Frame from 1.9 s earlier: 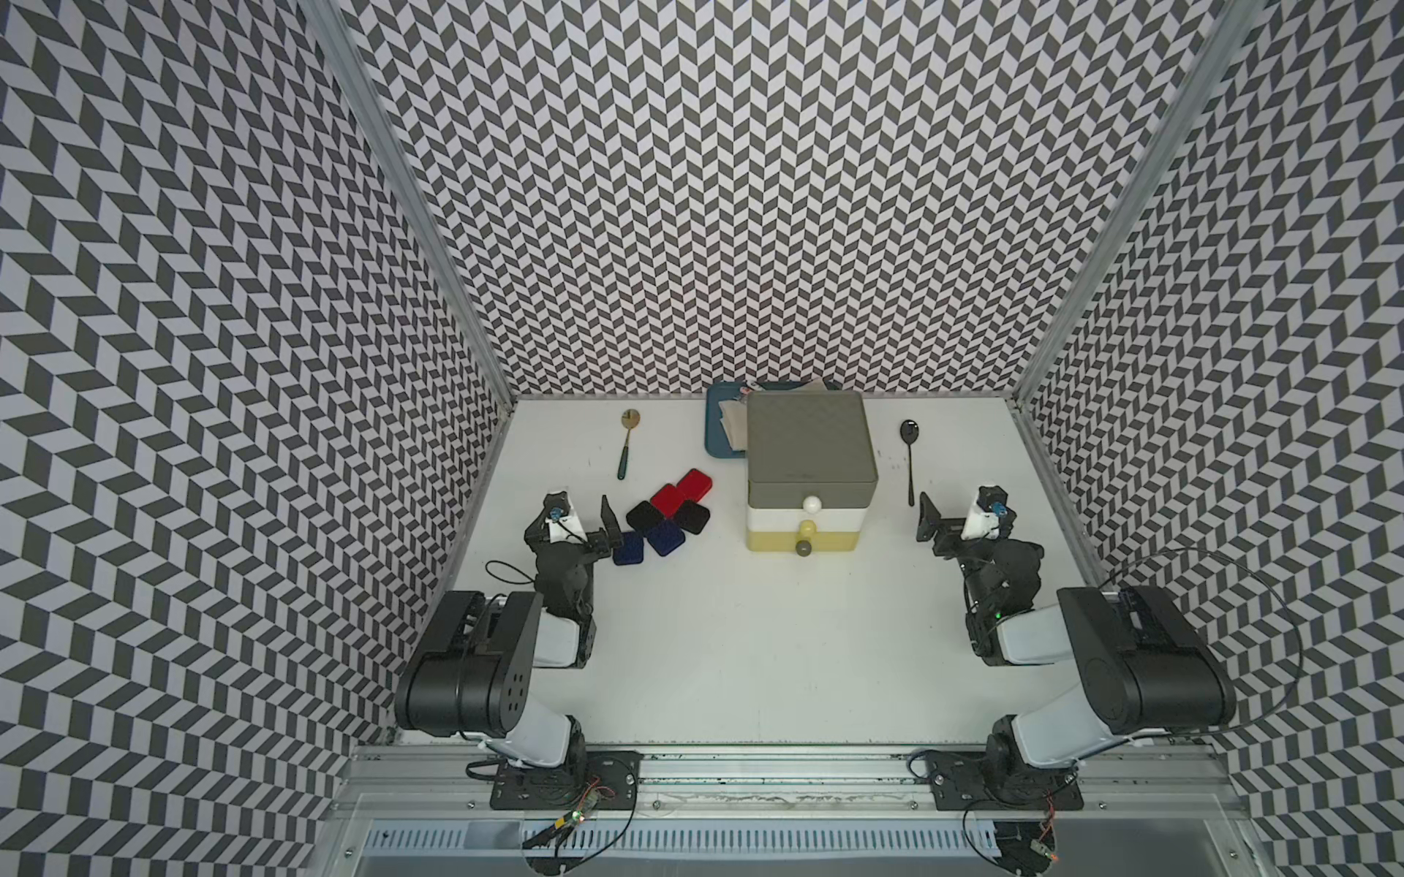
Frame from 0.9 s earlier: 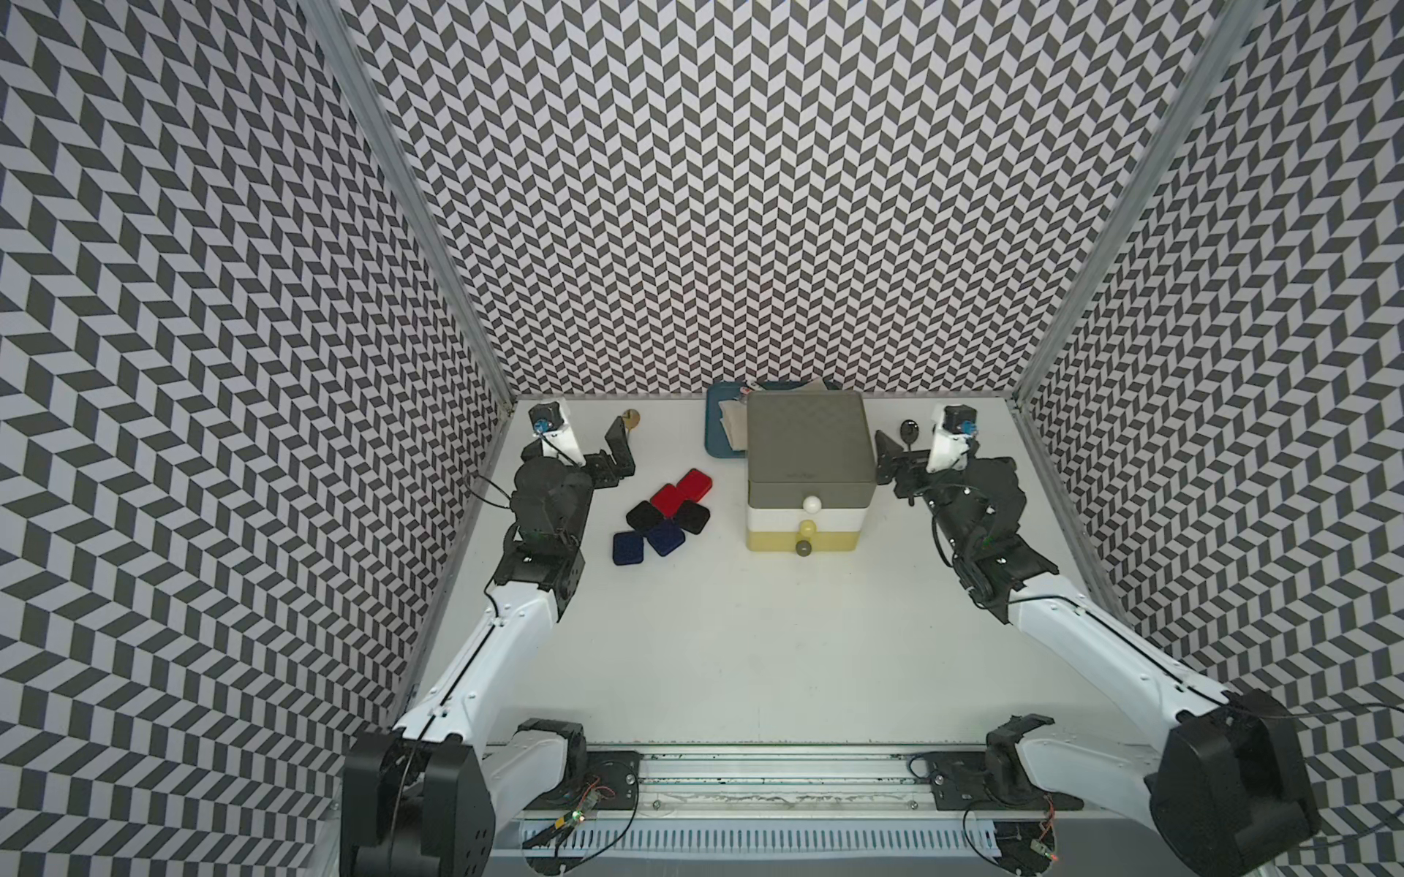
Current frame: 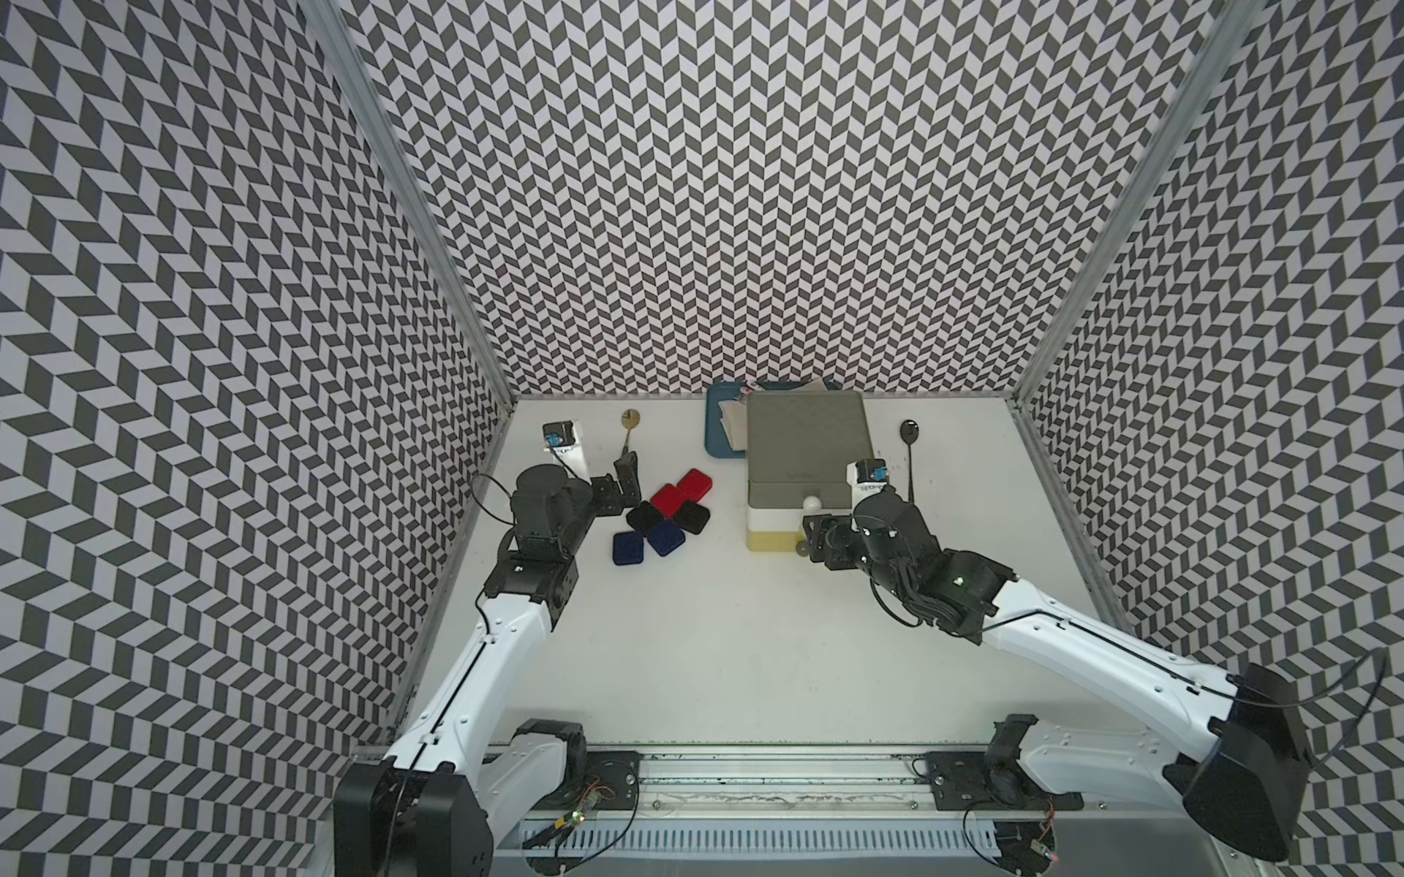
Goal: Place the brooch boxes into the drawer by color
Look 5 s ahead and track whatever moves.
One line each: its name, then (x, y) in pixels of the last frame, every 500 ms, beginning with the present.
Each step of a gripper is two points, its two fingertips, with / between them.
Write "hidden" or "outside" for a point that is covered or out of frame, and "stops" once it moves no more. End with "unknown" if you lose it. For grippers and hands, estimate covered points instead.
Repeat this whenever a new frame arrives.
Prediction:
grey drawer with white knob: (810, 465) (810, 465) (810, 465) (810, 465) (812, 490) (815, 515) stops
robot's left gripper: (578, 460)/(635, 456) (578, 462)/(635, 457) (578, 463)/(634, 458) (574, 464)/(631, 457) (572, 464)/(628, 456) (573, 469)/(628, 460) (569, 487)/(622, 473) (585, 514)/(631, 497) (598, 546)/(640, 535) (602, 552)/(641, 544) (607, 554)/(636, 550)
robot's right gripper: (805, 520)/(850, 518) (798, 512)/(843, 512) (794, 508)/(835, 508) (803, 505)/(822, 505) (802, 538)/(819, 538) (805, 578)/(822, 577) (801, 592)/(834, 588) (818, 551)/(866, 546) (837, 542)/(889, 537) stops

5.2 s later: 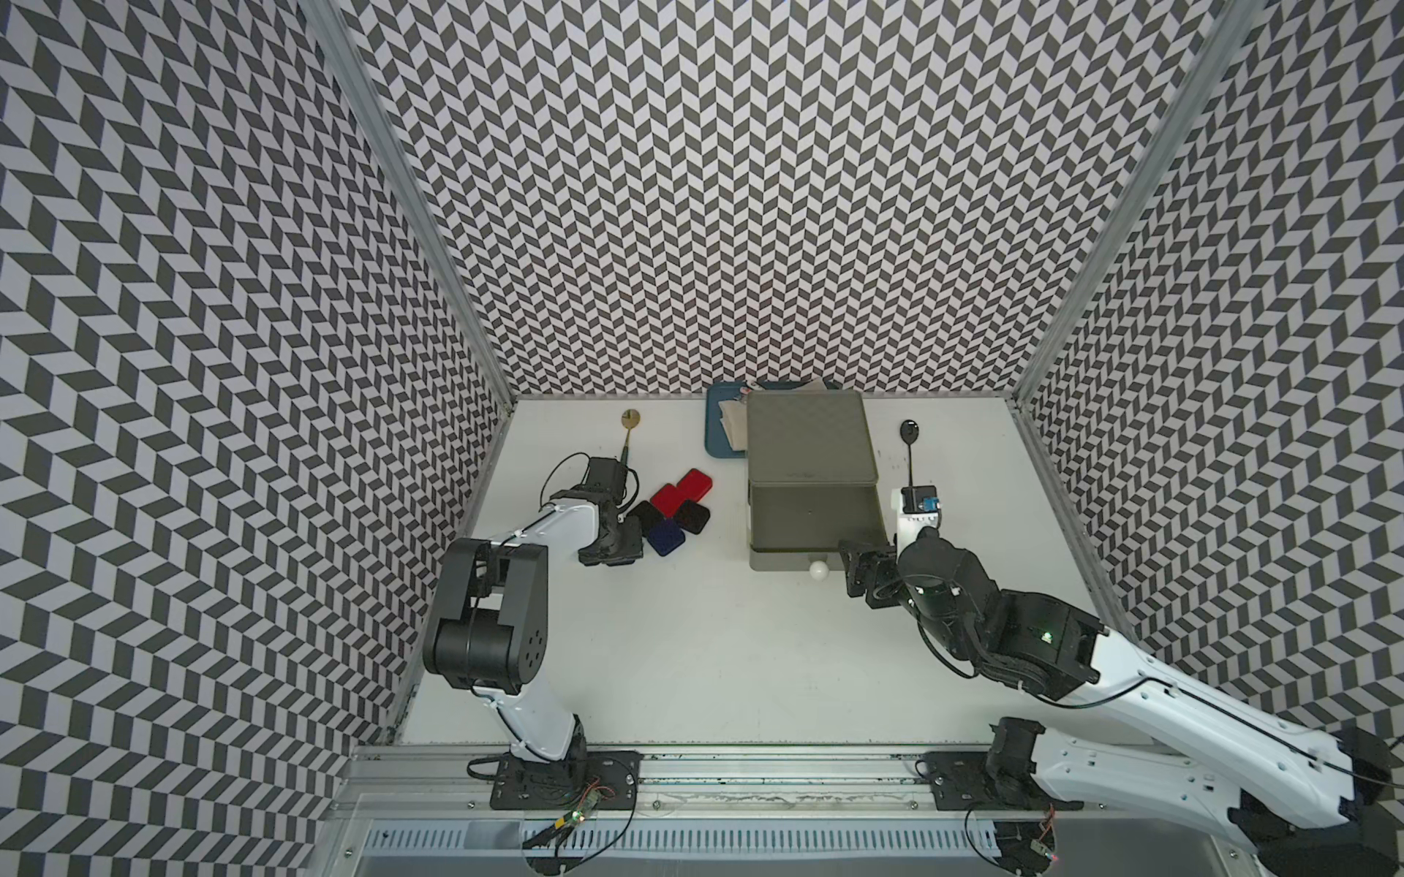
navy blue brooch box: hidden (634, 454) (700, 485) (733, 497) (747, 503) (761, 496) (780, 505) (790, 521) stops
robot's left gripper: (606, 554)/(634, 550) (620, 454)/(652, 461) (690, 472)/(718, 502) (735, 489)/(762, 521) (727, 487)/(756, 518) (712, 473)/(762, 525) (625, 441)/(689, 467) (628, 454)/(689, 475) (622, 457)/(683, 477) (612, 477)/(670, 483) (632, 534)/(681, 527)
robot's right gripper: (841, 543)/(895, 538) (861, 464)/(910, 462) (790, 406)/(822, 392) (750, 459)/(780, 443) (735, 493)/(763, 477) (739, 496)/(750, 490) (789, 513)/(801, 512) (777, 512)/(789, 512) (770, 505)/(796, 505) (803, 471)/(834, 467) (813, 467)/(846, 461)

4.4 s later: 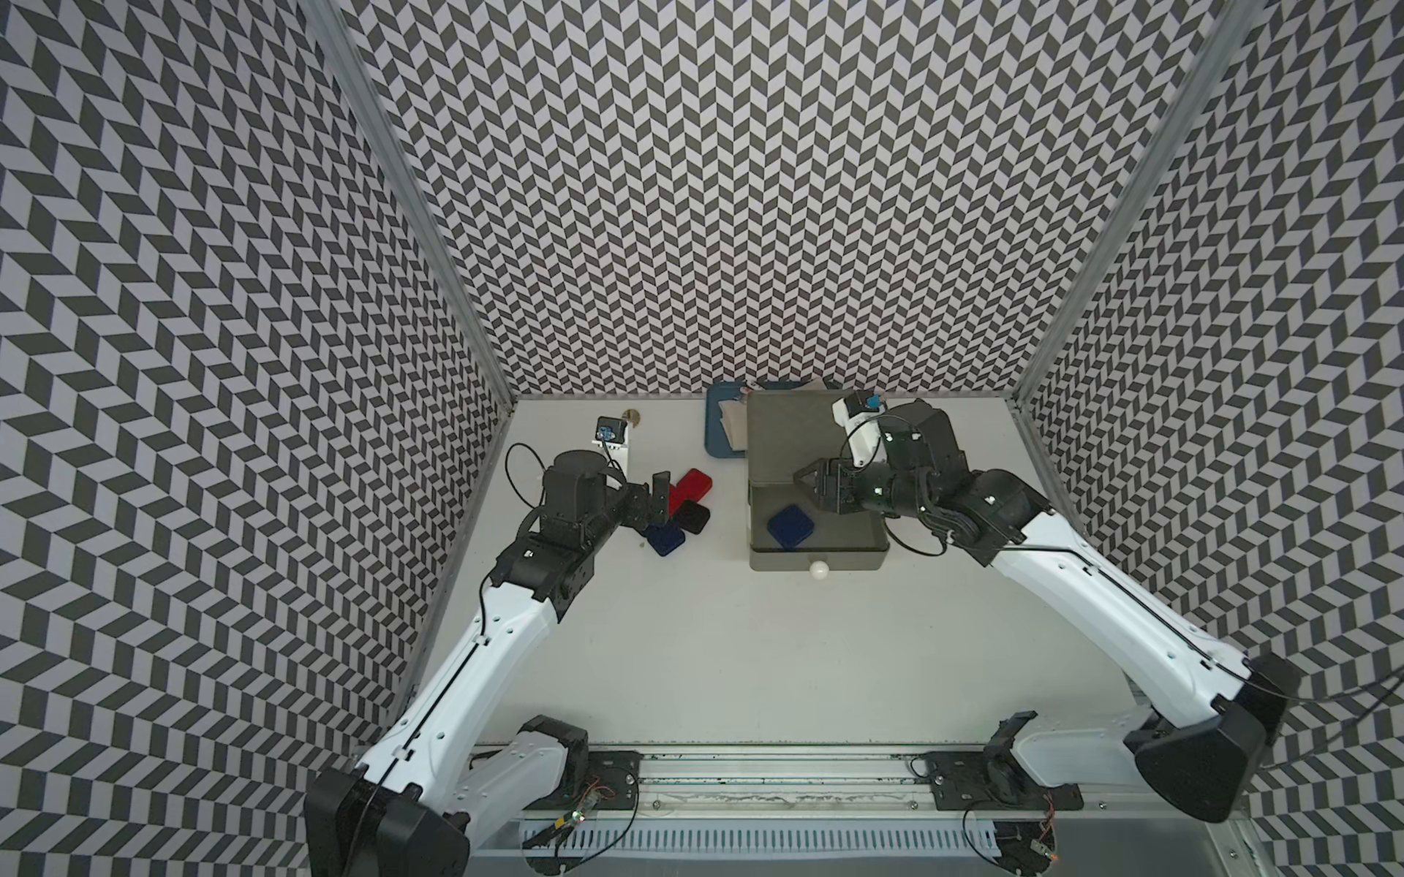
navy blue brooch box: (665, 537) hidden hidden hidden hidden hidden (665, 498) (688, 497) (714, 495) stops
robot's left gripper: (608, 467)/(668, 476) (630, 523)/(681, 519) (643, 546)/(688, 532) (642, 545)/(686, 531) (643, 542)/(682, 529) (643, 543)/(679, 533) (641, 510)/(680, 507) (660, 473)/(697, 491) (706, 475)/(742, 505) stops
robot's right gripper: (794, 477)/(824, 474) (813, 464)/(846, 458) (811, 475)/(845, 467) (812, 483)/(846, 472) (812, 490)/(846, 478) (812, 492)/(846, 480) (808, 494)/(841, 482) (795, 463)/(825, 449) (742, 459)/(770, 443) (726, 495)/(753, 478) (720, 494)/(736, 484)

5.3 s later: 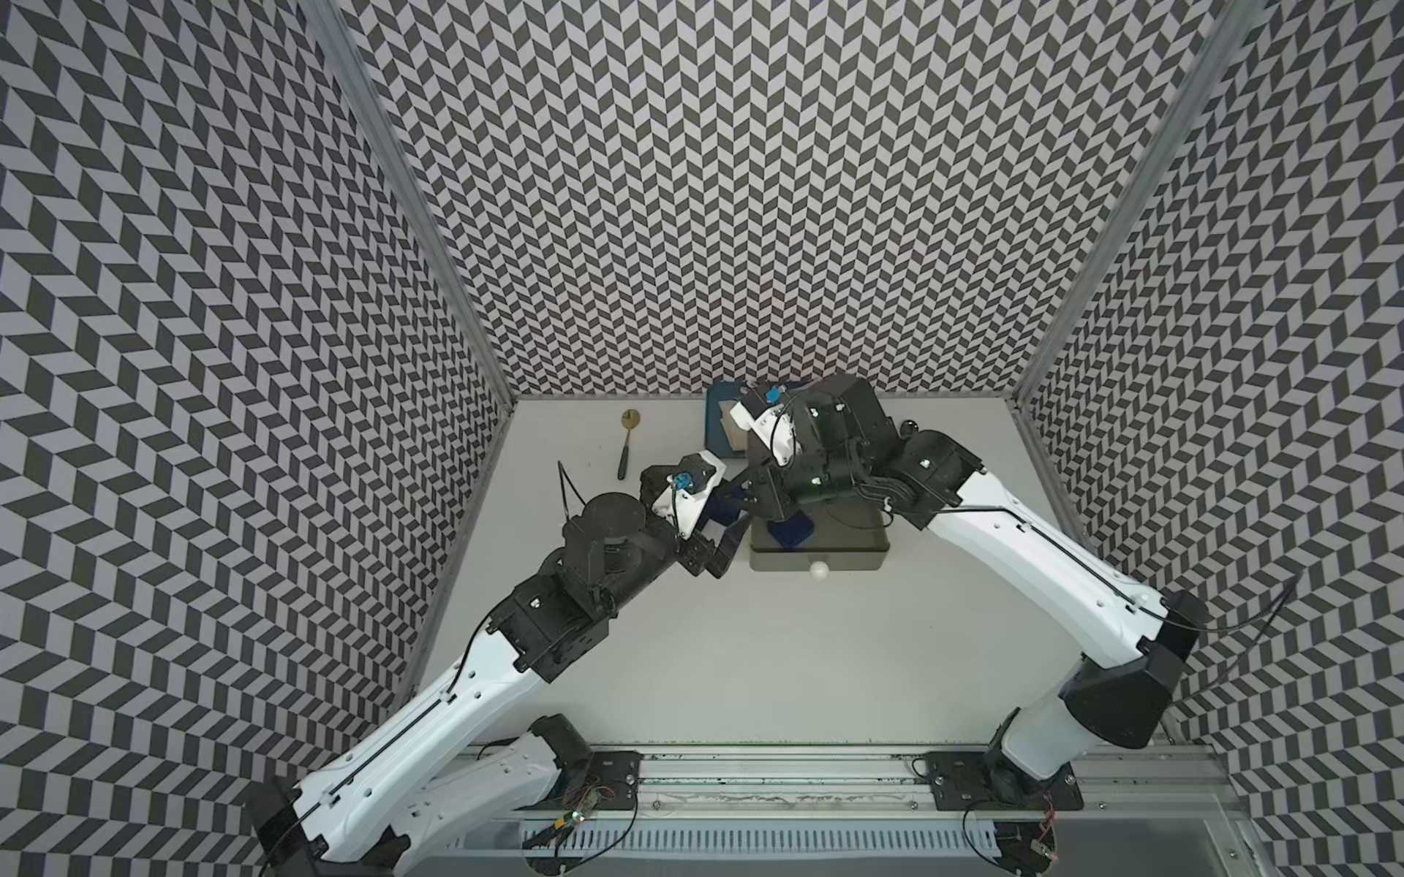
grey drawer with white knob: (816, 520) (816, 520) (816, 520) (816, 520) (816, 520) (816, 520) (816, 520) (816, 520) (816, 518) (815, 506) (813, 486)
navy blue brooch box: (726, 502) (825, 498) (840, 513) (835, 516) (832, 524) (829, 531) (827, 537) (827, 537) (827, 535) (826, 523) (825, 511)
robot's left gripper: (696, 466)/(751, 510) (671, 451)/(731, 482) (676, 456)/(734, 488) (676, 456)/(734, 488) (677, 456)/(734, 488) (680, 458)/(736, 489) (679, 463)/(734, 494) stops
robot's right gripper: (721, 495)/(730, 489) (828, 496)/(839, 494) (840, 511)/(852, 510) (836, 512)/(848, 512) (833, 505)/(863, 503) (844, 508)/(857, 506) (820, 542)/(825, 539) (815, 579)/(825, 576) (820, 565)/(833, 562) (809, 552)/(824, 549) (813, 523)/(830, 521)

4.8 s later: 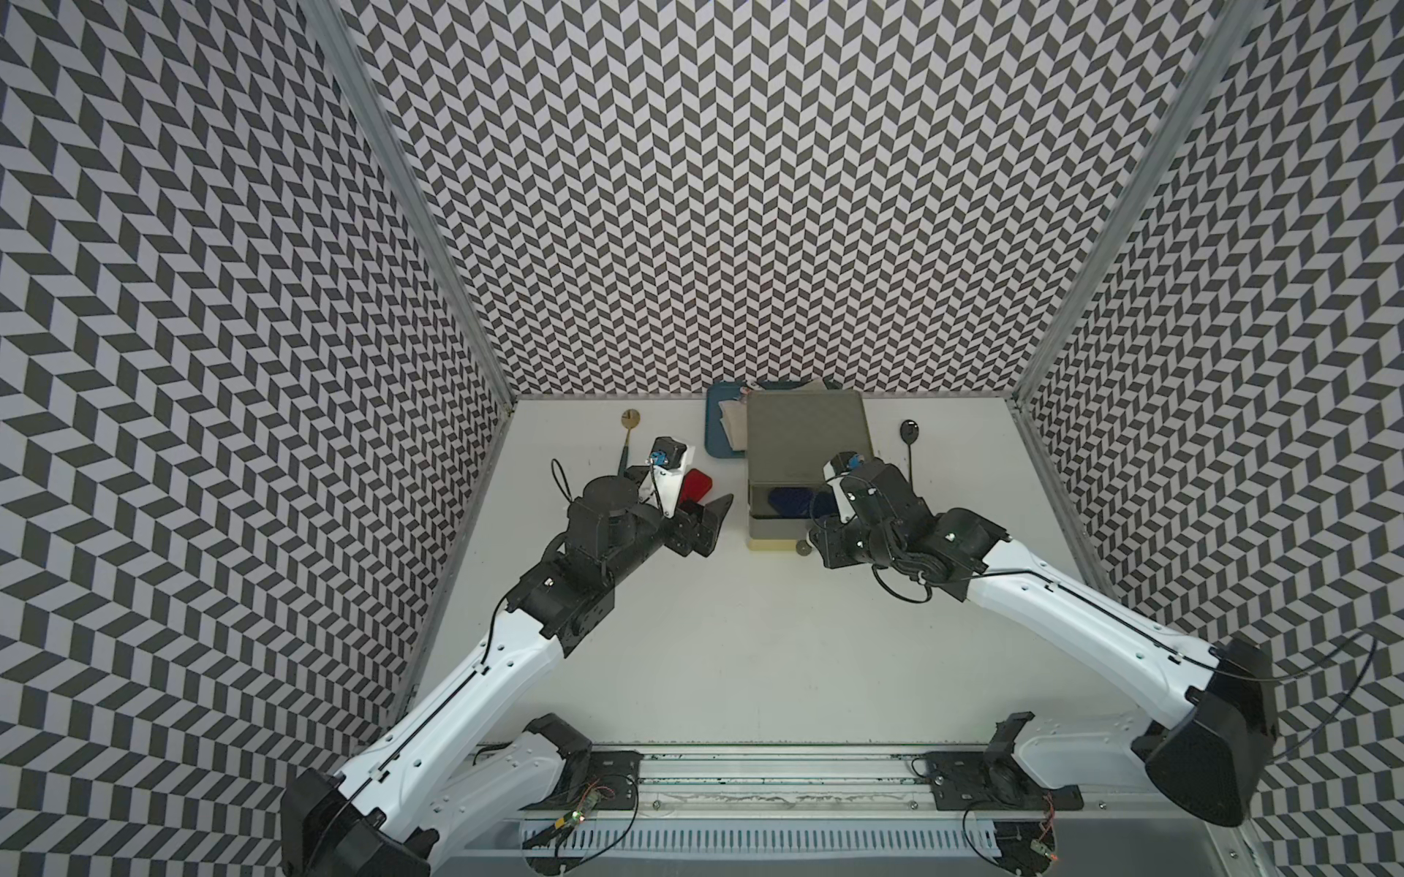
robot's left gripper: (675, 468)/(730, 497) (670, 477)/(725, 503) (661, 474)/(716, 496) (662, 473)/(716, 494) (661, 474)/(716, 494) (658, 475)/(712, 494) (655, 476)/(709, 493) (648, 477)/(702, 490) (640, 476)/(694, 487) stops
robot's right gripper: (812, 533)/(828, 531) (806, 510)/(822, 508) (806, 504)/(827, 502) (826, 496)/(847, 494) (848, 516)/(851, 516) (845, 506)/(847, 506) (851, 515)/(853, 515) (830, 549)/(857, 548) (795, 548)/(830, 546) (800, 537)/(832, 538) (795, 526)/(823, 529)

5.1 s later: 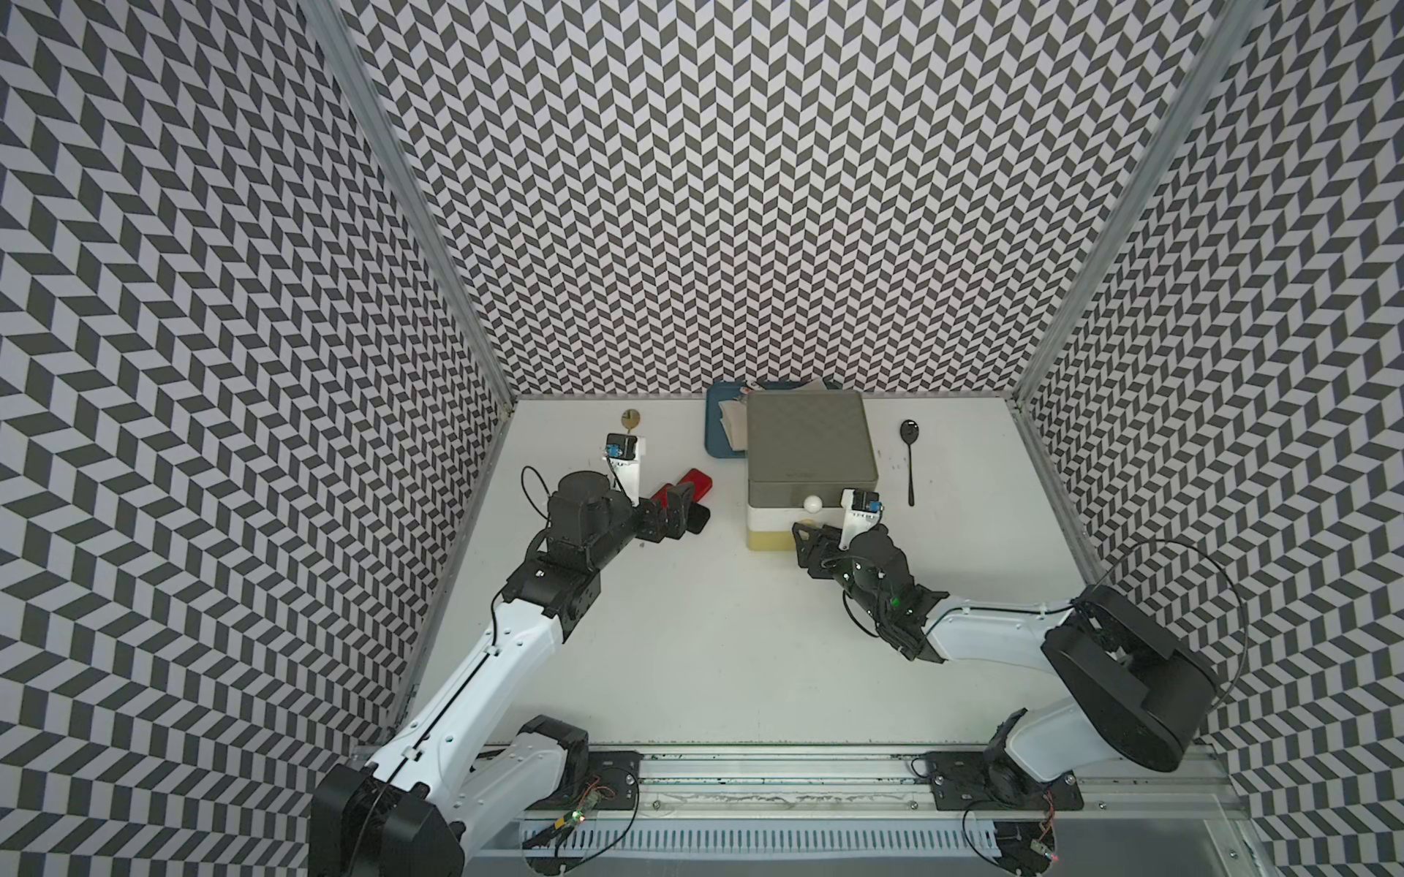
white drawer with yellow knob: (807, 491) (807, 491) (807, 498) (811, 521) (814, 543) (812, 553) stops
robot's left gripper: (636, 476)/(690, 486) (633, 475)/(688, 485) (631, 474)/(685, 484) (630, 473)/(684, 483) (630, 474)/(684, 482) (631, 477)/(685, 484) (624, 491)/(676, 490) (616, 507)/(663, 491) (619, 521)/(664, 504) (617, 530)/(661, 513) (618, 530)/(658, 515)
robot's right gripper: (793, 526)/(821, 528) (797, 525)/(816, 528) (799, 531)/(812, 532) (805, 574)/(818, 576) (809, 601)/(821, 603) (805, 615)/(817, 617) (800, 612)/(832, 619) (848, 578)/(879, 585) (890, 574)/(923, 583) stops

